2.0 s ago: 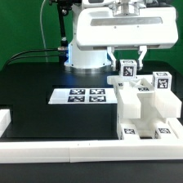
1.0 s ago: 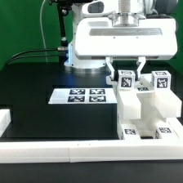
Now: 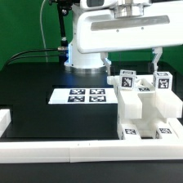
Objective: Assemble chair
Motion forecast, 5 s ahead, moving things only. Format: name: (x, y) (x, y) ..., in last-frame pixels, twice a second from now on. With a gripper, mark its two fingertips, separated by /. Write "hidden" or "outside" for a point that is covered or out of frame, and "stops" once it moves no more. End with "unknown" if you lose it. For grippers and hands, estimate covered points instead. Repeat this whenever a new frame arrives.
gripper: (116, 75)/(149, 72) (107, 79)/(140, 77) (118, 79)/(132, 78) (122, 77)/(134, 79) (129, 77)/(135, 82) (118, 77)/(149, 80) (115, 81)/(148, 80) (113, 84)/(139, 81) (121, 83)/(136, 83) (125, 82)/(134, 85) (126, 81)/(134, 85)

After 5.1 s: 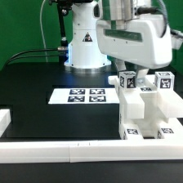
gripper: (125, 79)/(140, 84) (115, 81)/(147, 82) (116, 82)/(144, 82) (124, 81)/(137, 83) (127, 81)/(132, 84) (120, 81)/(141, 85) (113, 82)/(146, 83) (122, 82)/(136, 83) (124, 81)/(132, 84) (126, 80)/(127, 84) (127, 80)/(127, 84)

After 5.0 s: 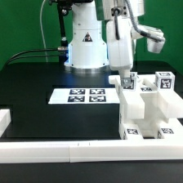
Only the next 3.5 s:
gripper: (127, 80)/(127, 84) (121, 79)/(142, 84) (113, 84)/(146, 85) (123, 84)/(135, 85) (126, 83)/(132, 86) (129, 83)/(128, 87) (131, 79)/(131, 87) (131, 65)/(134, 71)

